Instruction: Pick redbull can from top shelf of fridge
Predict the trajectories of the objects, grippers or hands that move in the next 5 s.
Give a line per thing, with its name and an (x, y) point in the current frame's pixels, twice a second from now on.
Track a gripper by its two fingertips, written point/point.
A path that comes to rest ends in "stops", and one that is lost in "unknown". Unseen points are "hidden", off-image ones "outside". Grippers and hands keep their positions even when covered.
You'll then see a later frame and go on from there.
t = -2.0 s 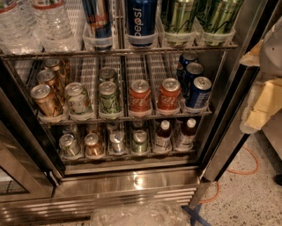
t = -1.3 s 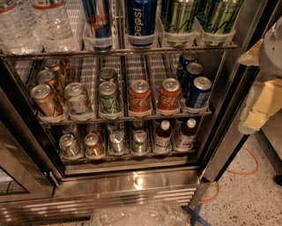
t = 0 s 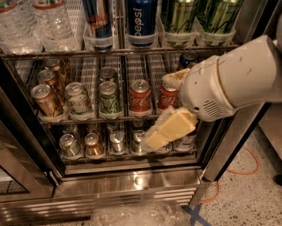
robot gripper with yellow fingers: (144, 148)/(163, 79) (120, 149)/(150, 83) (106, 140)/(149, 81) (103, 136)/(149, 77) (104, 125)/(156, 73) (108, 110)/(165, 69) (111, 96)/(175, 64) (87, 89)/(156, 47) (77, 83)/(150, 41) (78, 79)/(153, 40) (74, 76)/(151, 38)

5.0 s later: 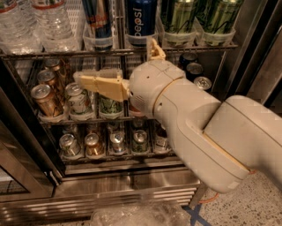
robot gripper with yellow fingers: (74, 76)/(151, 38) (71, 69)/(142, 35) (75, 64)/(136, 35) (81, 58)/(129, 36) (82, 57)/(127, 36) (85, 51)/(130, 31) (84, 48)/(127, 27) (82, 43)/(124, 22) (80, 37)/(122, 17) (79, 32)/(120, 12) (77, 30)/(119, 11)

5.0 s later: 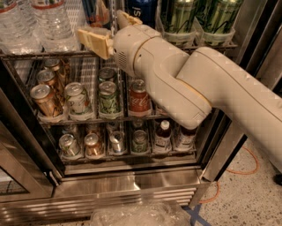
robot gripper with yellow fingers: (77, 30)/(119, 11) (75, 29)/(116, 11) (74, 27)/(113, 10) (72, 26)/(111, 10) (72, 25)/(109, 10) (71, 24)/(109, 10) (71, 23)/(108, 10) (76, 22)/(108, 9) (81, 19)/(107, 7) (83, 18)/(108, 6) (83, 16)/(108, 4)

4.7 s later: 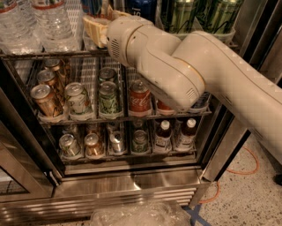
Red Bull can: (97, 19) (97, 17) (97, 16) (96, 14) (96, 9) (95, 10) (93, 15) (91, 21) (89, 30) (96, 44) (115, 52)
robot gripper with yellow fingers: (83, 17)/(108, 5) (82, 16)/(108, 3) (81, 15)/(107, 2) (80, 13)/(107, 0) (78, 9)/(108, 0) (77, 9)/(107, 0) (74, 16)/(104, 1) (71, 23)/(100, 5) (68, 34)/(97, 13) (75, 50)/(105, 28) (93, 60)/(128, 36)

